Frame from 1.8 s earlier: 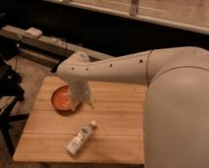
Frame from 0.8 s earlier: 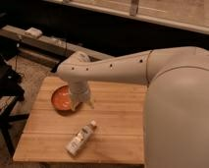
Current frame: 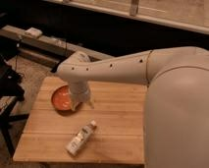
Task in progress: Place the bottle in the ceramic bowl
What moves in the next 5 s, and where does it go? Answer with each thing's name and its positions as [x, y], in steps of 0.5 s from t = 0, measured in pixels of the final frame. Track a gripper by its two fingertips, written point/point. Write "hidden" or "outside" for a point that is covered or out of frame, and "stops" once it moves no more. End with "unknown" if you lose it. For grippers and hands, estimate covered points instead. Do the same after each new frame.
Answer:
robot's right gripper: [73, 110]/[94, 108] [74, 111]/[94, 110] [75, 111]/[95, 114] [73, 118]/[92, 121] [73, 118]/[92, 121] [73, 118]/[92, 121] [73, 118]/[92, 121] [73, 118]/[92, 121] [73, 118]/[93, 121] [73, 120]/[93, 120] [74, 127]/[93, 126]

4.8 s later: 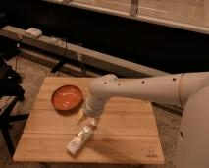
white labeled plastic bottle: [81, 139] [81, 139] [81, 139] [80, 139] [80, 139] [79, 139] [79, 137] [79, 133] [77, 121] [74, 106] [71, 98]
robot's right gripper: [77, 124]/[96, 124] [72, 129]/[91, 127] [72, 131]/[91, 130] [73, 133]/[92, 131] [73, 133]/[92, 132] [73, 135]/[92, 133] [78, 134]/[87, 134] [83, 128]/[84, 128] [82, 115]/[84, 115] [78, 102]/[79, 102] [75, 92]/[76, 92]

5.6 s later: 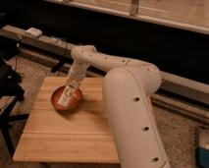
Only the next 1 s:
robot's right gripper: [69, 87]/[77, 89] [64, 84]/[82, 90] [64, 84]/[83, 90]

